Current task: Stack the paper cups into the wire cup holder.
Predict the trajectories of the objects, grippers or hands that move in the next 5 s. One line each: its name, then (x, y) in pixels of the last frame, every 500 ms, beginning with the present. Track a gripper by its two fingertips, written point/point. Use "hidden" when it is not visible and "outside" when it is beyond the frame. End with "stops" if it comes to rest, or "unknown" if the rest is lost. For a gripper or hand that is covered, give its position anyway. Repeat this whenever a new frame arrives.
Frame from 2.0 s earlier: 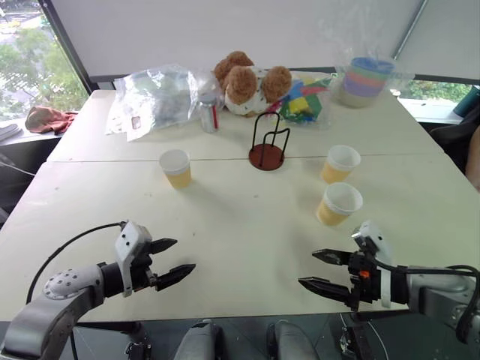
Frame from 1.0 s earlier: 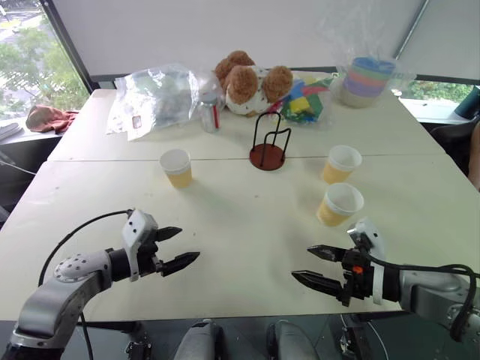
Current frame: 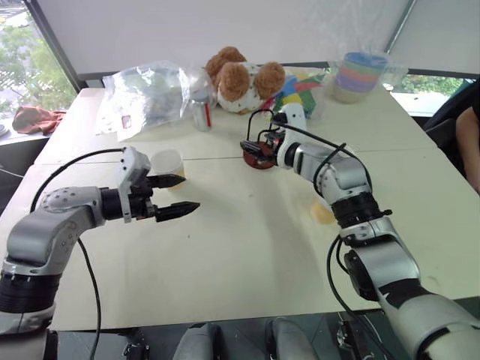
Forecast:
wire cup holder with brown base: (262, 143) (259, 144) (244, 173) (245, 187) (244, 203) stops
yellow paper cup: (332, 202) (332, 202) (332, 202) (332, 202) (332, 202) (335, 203) (335, 203) (320, 180) (295, 142) (262, 155) (251, 169)
left gripper: (186, 178)/(200, 204) (183, 180)/(199, 205) (179, 184)/(194, 208) (179, 183)/(193, 208) (181, 184)/(195, 209) (198, 185)/(207, 214) (202, 200)/(206, 234) (201, 203)/(204, 238) (195, 201)/(200, 236) (191, 204)/(198, 237) (193, 201)/(200, 234)
right gripper: (250, 137)/(240, 143) (250, 136)/(246, 140) (238, 175)/(235, 179) (239, 190)/(236, 194) (242, 196)/(240, 218) (284, 211)/(278, 245) (332, 198)/(323, 228) (325, 176)/(318, 197) (299, 143)/(295, 150) (271, 155)/(267, 165) (257, 169)/(254, 178)

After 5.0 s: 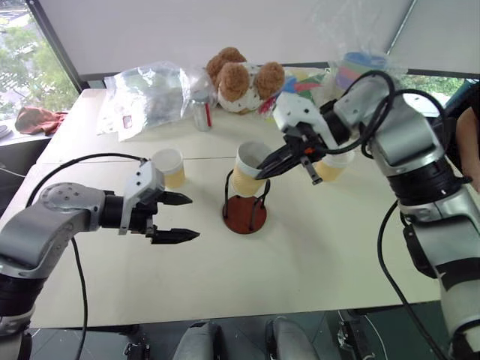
yellow paper cup: (251, 169) (247, 200) (241, 200) (242, 200) (243, 199) (243, 199) (244, 199) (244, 199) (245, 199) (248, 199) (251, 199)
yellow paper cup: (335, 163) (337, 164) (330, 161) (334, 161) (316, 163) (285, 165) (255, 167) (251, 180) (247, 193) (249, 193) (253, 193)
yellow paper cup: (169, 168) (173, 168) (167, 169) (168, 169) (167, 169) (168, 168) (169, 167) (170, 167) (171, 167) (177, 159) (193, 138)
left gripper: (193, 201)/(200, 234) (197, 201)/(204, 234) (207, 189)/(211, 223) (205, 190)/(210, 222) (199, 192)/(206, 224) (194, 194)/(201, 226) (189, 196)/(197, 227) (175, 171)/(182, 204) (155, 141)/(161, 175) (169, 149)/(174, 170) (189, 142)/(193, 150)
right gripper: (257, 169)/(254, 178) (275, 139)/(282, 170) (343, 155)/(336, 178) (336, 161)/(331, 171) (319, 164)/(314, 172) (292, 167)/(287, 176) (265, 169)/(260, 180) (268, 156)/(265, 174) (271, 138)/(271, 164) (287, 144)/(281, 167) (307, 156)/(297, 176)

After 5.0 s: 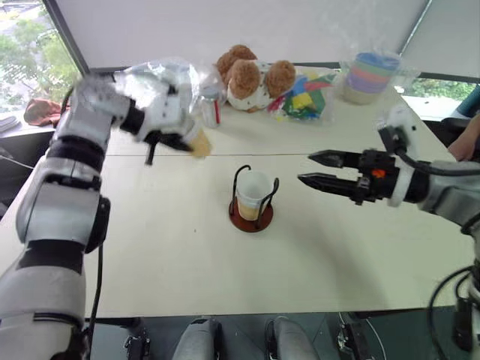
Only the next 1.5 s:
yellow paper cup: (193, 138) (265, 138) (251, 159) (251, 183)
left gripper: (189, 142)/(193, 150) (257, 150)/(261, 157) (242, 166)/(245, 176) (260, 142)/(249, 164)
right gripper: (307, 156)/(297, 176) (342, 168)/(329, 187) stops

